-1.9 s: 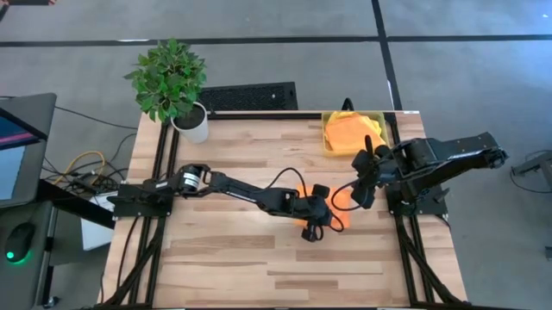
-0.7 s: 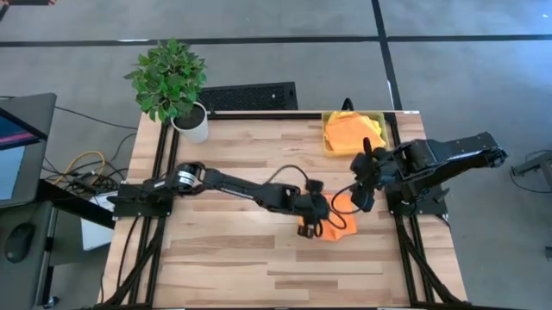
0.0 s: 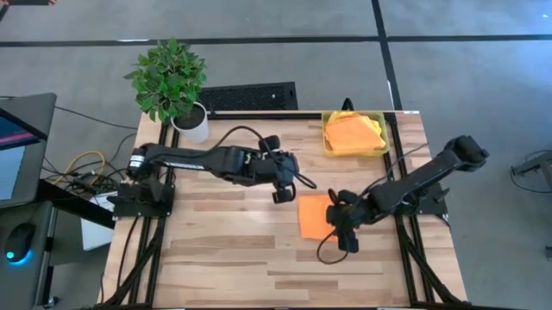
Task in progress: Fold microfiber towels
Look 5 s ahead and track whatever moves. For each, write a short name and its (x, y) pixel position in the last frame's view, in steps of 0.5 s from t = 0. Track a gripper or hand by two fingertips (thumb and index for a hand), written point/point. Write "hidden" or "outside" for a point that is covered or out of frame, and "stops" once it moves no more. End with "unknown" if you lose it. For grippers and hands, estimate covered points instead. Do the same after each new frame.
robot's left gripper: (291, 162)/(293, 171) (288, 159)/(291, 168) (286, 159)/(289, 169) (285, 160)/(287, 169) (284, 160)/(286, 169) (284, 160)/(286, 169) (283, 160)/(285, 170) (282, 161)/(284, 170) (279, 161)/(282, 170) (279, 162)/(282, 171) (280, 167)/(282, 177)
robot's right gripper: (334, 234)/(334, 221) (334, 233)/(336, 221) (340, 225)/(343, 214) (351, 223)/(353, 219) (355, 224)/(358, 221) (355, 225)/(361, 217) (338, 219)/(345, 210) (341, 211)/(349, 203) (353, 192)/(361, 184) (348, 194)/(354, 185) (345, 193)/(350, 184)

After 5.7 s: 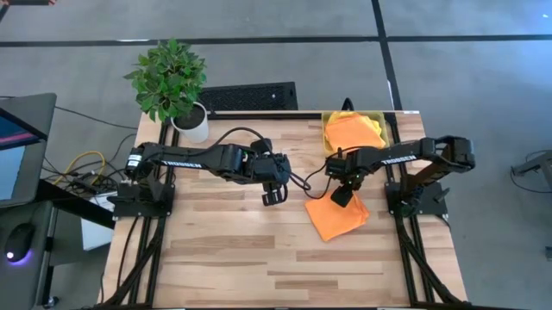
orange microfiber towel: (337, 212) (338, 211) (337, 210) (337, 205) (342, 174) (353, 142) (356, 133) stops
robot's left gripper: (279, 168)/(281, 177) (279, 168)/(281, 177) (279, 169)/(281, 178) (279, 169)/(281, 178) (279, 169)/(281, 178) (279, 169)/(281, 178) (279, 167)/(281, 176) (279, 165)/(281, 175) (264, 151)/(264, 151) (248, 150)/(248, 150) (216, 147)/(216, 147)
robot's right gripper: (343, 196)/(349, 188) (343, 191)/(349, 182) (343, 191)/(350, 183) (346, 185)/(346, 184) (350, 159)/(350, 159) (366, 117)/(366, 117) (370, 107)/(372, 106) (364, 108)/(374, 104) (361, 111)/(362, 110) (350, 155)/(350, 155) (360, 163)/(360, 162)

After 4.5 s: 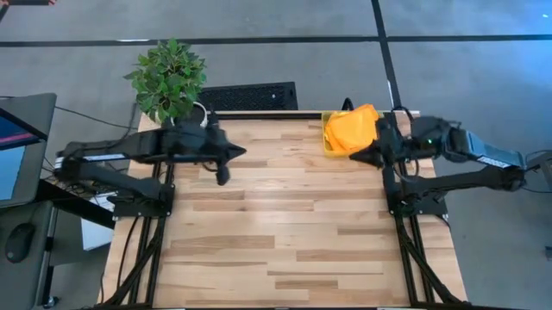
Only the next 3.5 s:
human hand: outside outside outside outside outside outside (27, 241)/(6, 231) (32, 246)/(17, 232)
robot's left gripper: (248, 150)/(248, 150) (216, 147)/(216, 147) (198, 150)/(198, 150) (211, 161)/(211, 161) stops
robot's right gripper: (350, 155)/(350, 155) (360, 163)/(360, 162) (364, 165)/(364, 165) (349, 173)/(349, 173) (344, 179)/(344, 177) stops

